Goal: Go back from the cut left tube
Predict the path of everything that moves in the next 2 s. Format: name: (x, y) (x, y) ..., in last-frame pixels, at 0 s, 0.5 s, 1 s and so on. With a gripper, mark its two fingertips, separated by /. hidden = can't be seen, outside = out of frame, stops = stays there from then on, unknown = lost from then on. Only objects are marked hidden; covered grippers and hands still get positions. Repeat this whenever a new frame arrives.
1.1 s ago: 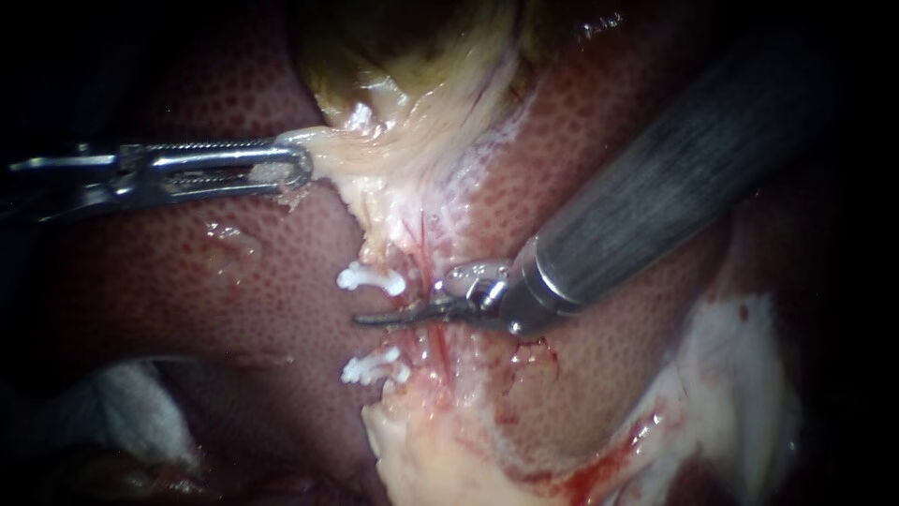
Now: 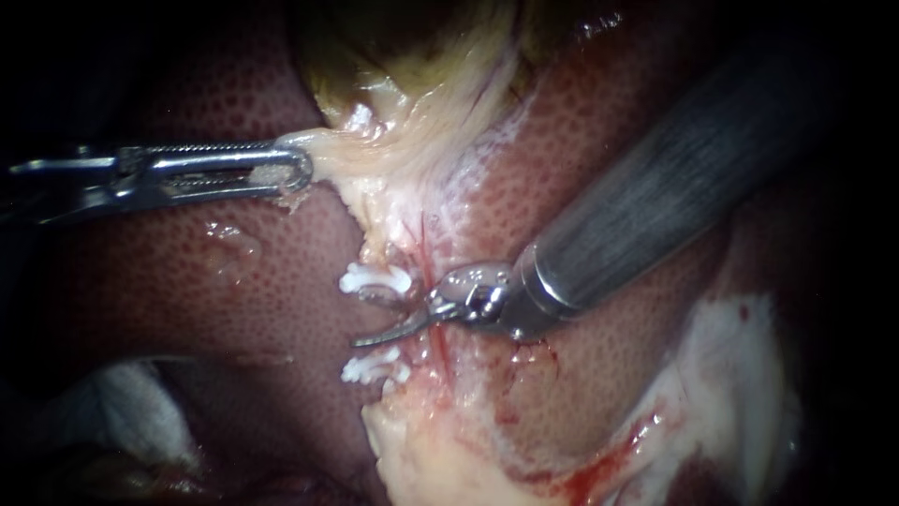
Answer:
white surgical clip: (375, 278) (374, 278) (375, 279) (390, 280) (406, 281)
left gripper: (310, 166)/(306, 153) (310, 167)/(306, 154) (320, 171)/(315, 158) (366, 189)/(361, 177) (411, 207)/(407, 195)
right gripper: (351, 344)/(360, 295) (457, 337)/(455, 279) (541, 331)/(532, 265) (545, 328)/(535, 262) (548, 326)/(538, 259)

